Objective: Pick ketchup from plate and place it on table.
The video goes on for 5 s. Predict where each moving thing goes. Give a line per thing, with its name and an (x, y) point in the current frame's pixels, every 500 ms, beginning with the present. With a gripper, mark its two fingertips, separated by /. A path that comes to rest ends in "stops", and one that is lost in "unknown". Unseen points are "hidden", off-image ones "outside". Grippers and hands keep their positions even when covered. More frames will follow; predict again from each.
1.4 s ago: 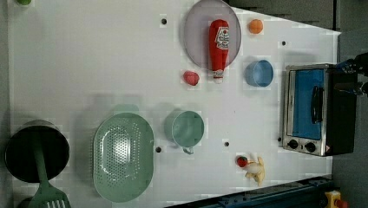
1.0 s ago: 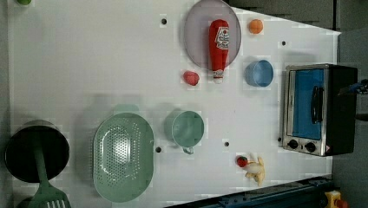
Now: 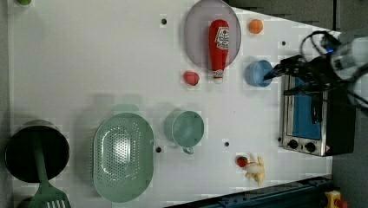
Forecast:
red plush ketchup bottle: (219, 49) (219, 49) (219, 49) (218, 48) (218, 47) (221, 47) (237, 48) (287, 41) (293, 77) (259, 112) (244, 123)
black robot gripper: (264, 78)/(283, 93) (237, 68)/(257, 77) (218, 60)/(237, 66) (210, 54)/(227, 58) (208, 49)/(223, 52) (210, 45)/(223, 48) (225, 45)/(239, 47) (273, 35)/(288, 38) (280, 70)/(294, 73) (248, 107)/(261, 109) (234, 117)/(248, 119)

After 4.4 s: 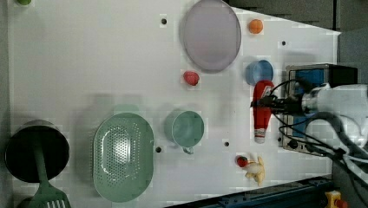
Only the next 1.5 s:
red plush ketchup bottle: (262, 110) (246, 122) (241, 120) (240, 120)
black robot gripper: (251, 104)/(265, 106) (235, 117)/(249, 119) (242, 106)/(258, 113) (281, 81)/(298, 99)

